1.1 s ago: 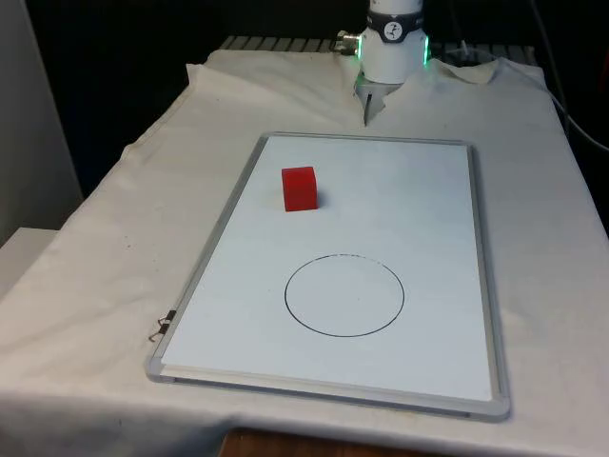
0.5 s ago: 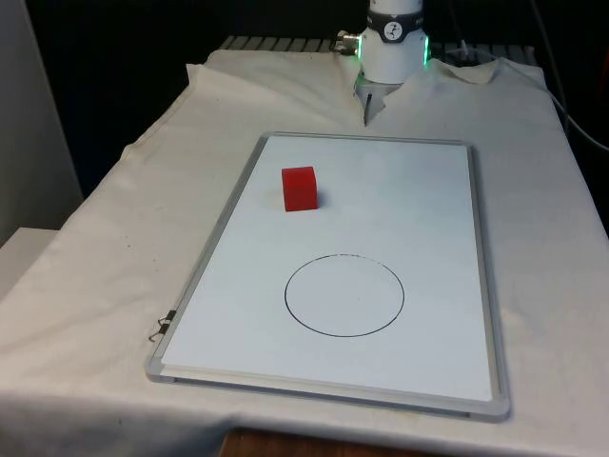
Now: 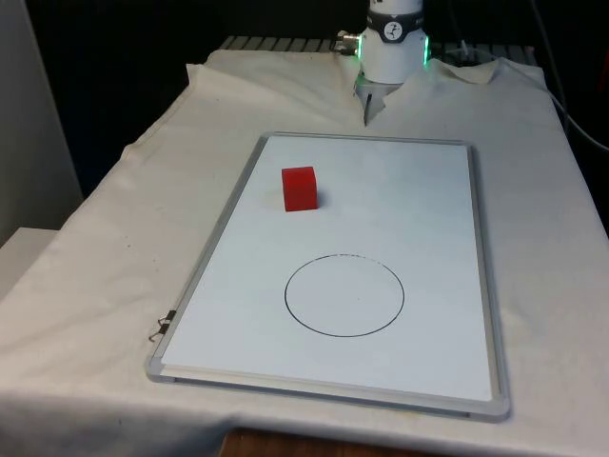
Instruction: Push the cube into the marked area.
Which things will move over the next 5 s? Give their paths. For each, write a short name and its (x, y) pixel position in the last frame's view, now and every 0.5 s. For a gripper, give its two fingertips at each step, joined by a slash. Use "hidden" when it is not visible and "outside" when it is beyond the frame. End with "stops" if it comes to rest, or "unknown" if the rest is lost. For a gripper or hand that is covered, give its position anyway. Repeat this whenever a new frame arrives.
red cube: (300, 189) (300, 189) (300, 189) (300, 189) (300, 189) (300, 189) (300, 189) (300, 189) (301, 191) (305, 196) (305, 207)
black robot gripper: outside outside (334, 39)/(340, 39) (314, 68)/(320, 68) (296, 89)/(302, 89) (295, 117)/(300, 117) (293, 146)/(299, 146) (292, 170)/(297, 170) (291, 175)/(297, 175) (301, 180)/(306, 180) (304, 194)/(310, 194)

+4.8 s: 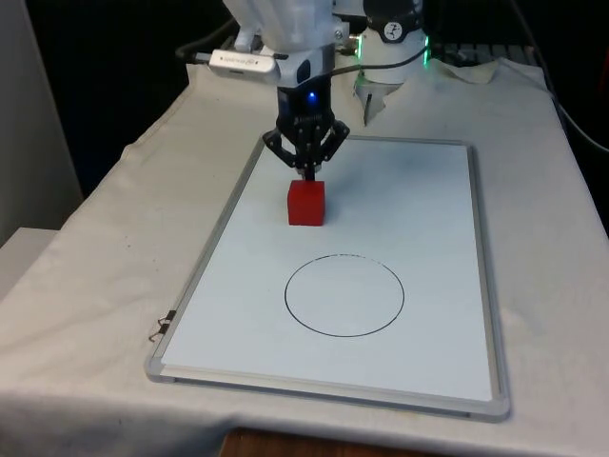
red cube: (306, 203) (303, 212) (303, 212) (302, 220) (302, 240) (303, 256) (305, 263) (307, 264) (314, 271) (318, 275) (318, 276)
black robot gripper: (306, 187)/(312, 187) (302, 206)/(307, 206) (302, 206)/(307, 206) (295, 206)/(302, 206) (291, 222)/(297, 222) (289, 241)/(296, 241) (287, 260)/(293, 259) (284, 261)/(291, 259) (287, 258)/(294, 257) (298, 255)/(305, 253) (310, 259)/(316, 257)

